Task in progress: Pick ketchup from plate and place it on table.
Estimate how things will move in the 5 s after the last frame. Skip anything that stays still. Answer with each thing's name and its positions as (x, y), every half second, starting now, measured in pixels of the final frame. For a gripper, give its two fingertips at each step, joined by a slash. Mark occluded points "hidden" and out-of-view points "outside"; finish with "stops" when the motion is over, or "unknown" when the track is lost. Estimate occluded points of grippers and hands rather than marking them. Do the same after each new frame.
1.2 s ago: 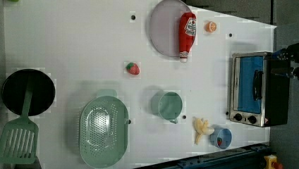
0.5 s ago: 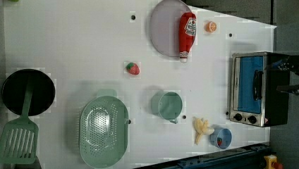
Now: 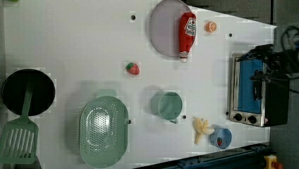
red plush ketchup bottle: (187, 35) (187, 35) (187, 35) (187, 35) (187, 32) (187, 30) (200, 34) (213, 37) (246, 48) (233, 71) (210, 83)
black robot gripper: (238, 60)/(250, 78) (214, 56)/(228, 69) (200, 47)/(214, 55) (188, 42)/(201, 48) (182, 38)/(193, 42) (177, 34)/(187, 37) (191, 38)/(201, 40) (204, 41)/(215, 44) (236, 52)/(245, 55) (224, 73)/(233, 78) (208, 82)/(218, 87)

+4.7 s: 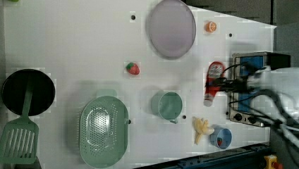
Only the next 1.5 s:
red plush ketchup bottle: (214, 83) (207, 83) (201, 84) (195, 84)
black robot gripper: (206, 84)/(215, 89) (210, 80)/(221, 86) (214, 75)/(227, 84) (218, 71)/(232, 82)

